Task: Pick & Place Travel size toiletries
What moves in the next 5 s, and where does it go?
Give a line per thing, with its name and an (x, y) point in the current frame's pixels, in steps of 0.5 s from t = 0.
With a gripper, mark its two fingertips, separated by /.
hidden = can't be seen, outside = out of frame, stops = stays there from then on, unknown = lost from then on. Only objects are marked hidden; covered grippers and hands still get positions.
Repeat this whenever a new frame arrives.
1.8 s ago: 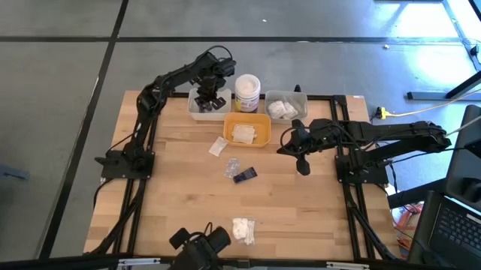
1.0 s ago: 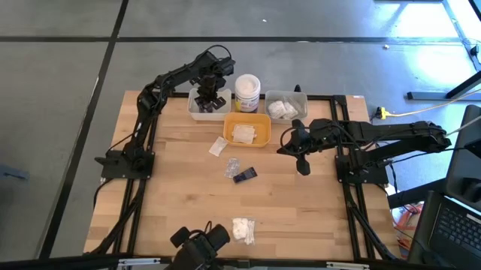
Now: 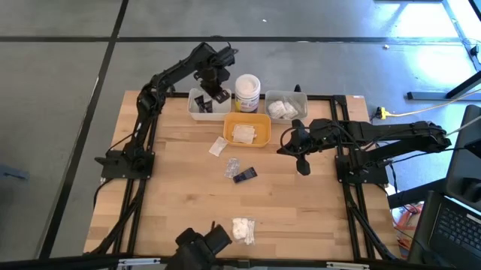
robot's left gripper: (211, 98)/(214, 101) (223, 96)/(224, 98) (233, 115)/(234, 117) (241, 140)/(241, 141) (226, 158)/(226, 159) (215, 148)/(216, 150) (211, 143)/(213, 149) (210, 142)/(212, 150) (211, 146)/(212, 153) (213, 152)/(214, 158) (215, 154)/(215, 160)
robot's right gripper: (277, 153)/(277, 152) (278, 153)/(278, 152) (278, 153)/(278, 152) (278, 149)/(278, 149) (278, 146)/(278, 145) (279, 141)/(279, 141) (288, 134)/(288, 133) (304, 133)/(304, 133) stops

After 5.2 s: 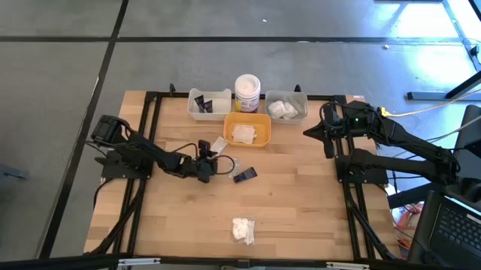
flat white sachet: (218, 146) (218, 146) (218, 146) (218, 146) (218, 146) hidden hidden hidden (222, 139) (233, 128) (244, 124)
robot's left gripper: (217, 153)/(217, 159) (216, 152)/(216, 157) (219, 157)/(221, 162) (218, 150)/(222, 154) (219, 149)/(223, 153) (218, 150)/(221, 154) (218, 151)/(218, 151) (214, 153)/(214, 153) (219, 145)/(219, 146) (236, 133)/(236, 133) (242, 128)/(242, 128)

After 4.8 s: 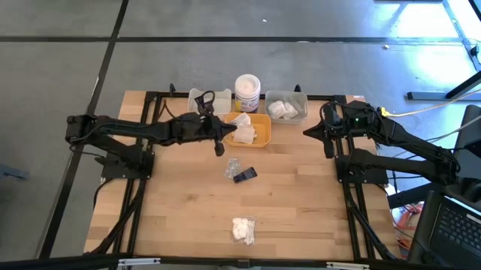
flat white sachet: (239, 121) (251, 127) (251, 132) (248, 133) stops
robot's left gripper: (237, 127)/(237, 128) (247, 131)/(247, 131) (247, 136)/(248, 136) (245, 138)/(245, 138) (244, 133)/(245, 138) (251, 130)/(251, 135) (242, 139)/(242, 144) (218, 143)/(218, 148) (200, 147)/(200, 151) (194, 149)/(193, 153) (194, 149)/(193, 153)
robot's right gripper: (303, 134)/(303, 133) (303, 134)/(303, 133) (303, 134)/(303, 133) (303, 134)/(303, 133) (303, 134)/(303, 133) (303, 134)/(303, 133) (303, 134)/(303, 133) (303, 133)/(303, 132) (292, 129)/(292, 129) (277, 146)/(277, 146) (264, 180)/(264, 179)

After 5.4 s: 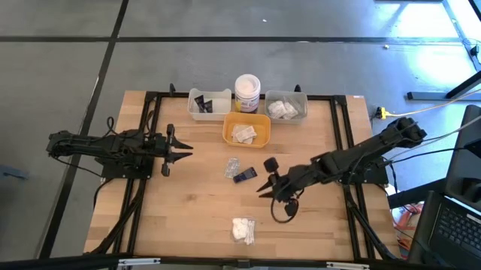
bag of cotton balls and swabs: (243, 230) (243, 230) (243, 230) (244, 231) (245, 232) (248, 229) (255, 204) (262, 176) (274, 136) (285, 109) (292, 104)
robot's right gripper: (259, 196)/(257, 191) (258, 219)/(253, 211) (256, 225)/(250, 215) (254, 223)/(249, 214) (252, 221)/(252, 221) (252, 220)/(252, 220) (257, 202)/(257, 202) (272, 166)/(272, 166) (282, 126)/(282, 126) (297, 107)/(297, 107) (302, 102)/(302, 102)

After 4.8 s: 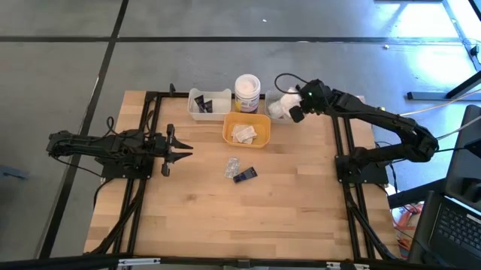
robot's right gripper: (301, 102)/(301, 102) (301, 106)/(301, 106) (299, 110)/(302, 109) (288, 104)/(295, 100) (284, 101)/(287, 98) (277, 115)/(278, 112) (266, 139)/(266, 138) (260, 171)/(260, 168) (253, 178)/(251, 167) (249, 179)/(247, 165) (244, 182)/(243, 169)

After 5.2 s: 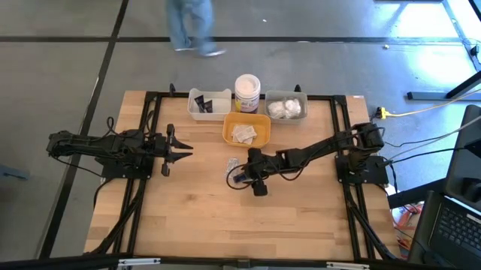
dark navy tube: (245, 175) (245, 176) (246, 177) (249, 181) (253, 184) hidden hidden hidden hidden hidden hidden
robot's right gripper: (243, 182)/(242, 169) (242, 182)/(241, 169) (242, 187)/(240, 175) (249, 190)/(248, 182) (248, 192)/(247, 179) (239, 191)/(238, 178) (241, 192)/(241, 178) (243, 194)/(243, 181) (243, 192)/(243, 183) stops

